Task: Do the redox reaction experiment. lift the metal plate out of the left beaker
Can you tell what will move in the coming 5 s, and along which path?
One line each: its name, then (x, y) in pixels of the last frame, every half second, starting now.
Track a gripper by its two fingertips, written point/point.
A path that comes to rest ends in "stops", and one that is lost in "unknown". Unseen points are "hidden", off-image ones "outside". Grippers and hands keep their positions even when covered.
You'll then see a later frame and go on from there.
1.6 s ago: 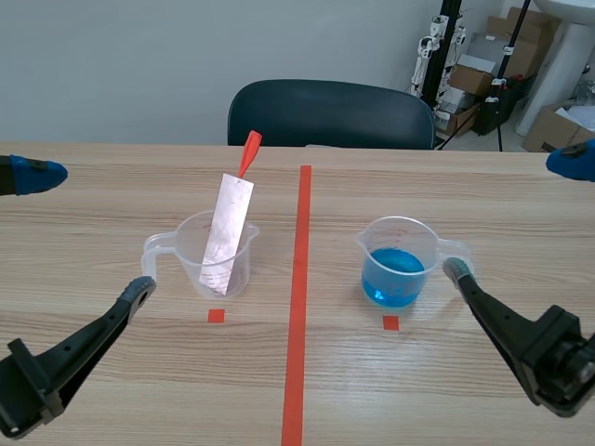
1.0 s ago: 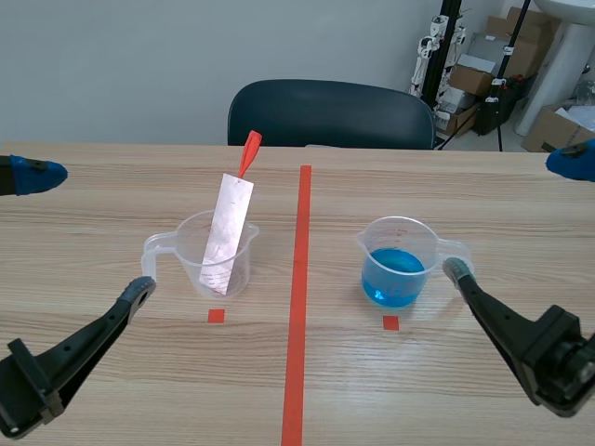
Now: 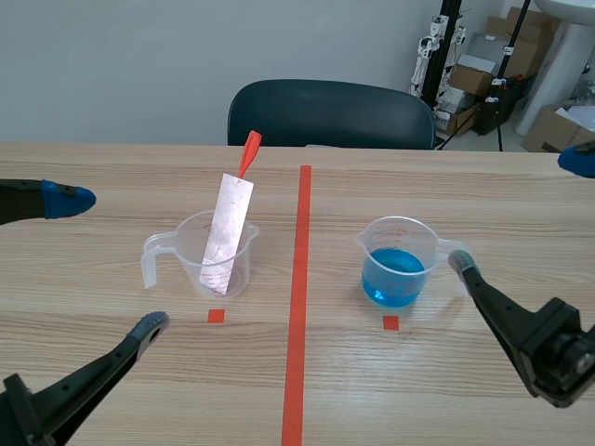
robot's left gripper: (86, 209)/(153, 310) (55, 234)/(127, 306) (0, 322)/(66, 378) (10, 442)/outside (51, 411)/outside (36, 363)/(121, 397) (49, 355)/(130, 392) (46, 353)/(128, 389) (34, 351)/(118, 381) stops
robot's right gripper: (470, 256)/(577, 164) (479, 235)/(593, 153) (477, 157)/(584, 111) (450, 117)/(533, 99) (367, 127)/(435, 116) (320, 128)/(383, 126) (305, 128)/(366, 134) (274, 126)/(332, 133) (262, 124)/(319, 130) (226, 132)/(285, 134) (223, 136)/(282, 137)

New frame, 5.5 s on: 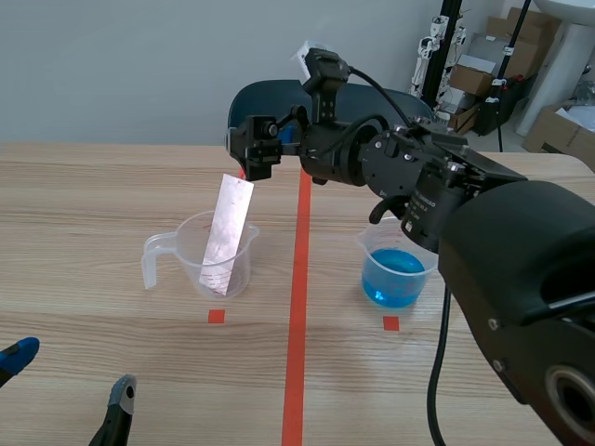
metal plate with red loop: (226, 231) (226, 231) (226, 230) (224, 232) (218, 236) (220, 234) (225, 231) (232, 217) (230, 211) (221, 215) (213, 216)
empty clear measuring cup: (211, 253) (210, 252) (209, 251) (206, 254) (199, 260) (200, 260) (203, 258) (210, 253) stops
robot's right gripper: (233, 136)/(274, 137) (249, 137)/(263, 137) (255, 137)/(257, 137) (247, 133)/(248, 133) (238, 138)/(239, 138) (238, 136)/(239, 136) (244, 134)/(245, 134) (251, 130)/(252, 130) (236, 121)/(237, 121) (219, 126)/(220, 126) (204, 133)/(206, 134)

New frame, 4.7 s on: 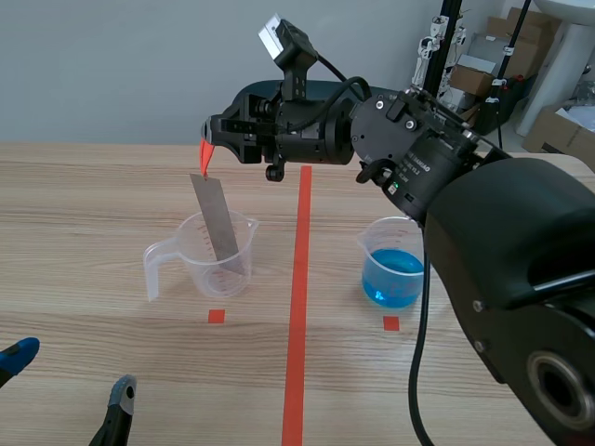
metal plate with red loop: (217, 217) (211, 216) (214, 215) (221, 209) (211, 189) (188, 161) (160, 121) (161, 127) (161, 134) stops
robot's right gripper: (210, 129)/(212, 129) (203, 135)/(205, 135) (203, 120)/(204, 120) (213, 127)/(214, 126) (177, 90)/(178, 90) (155, 45)/(157, 44) outside outside outside outside outside

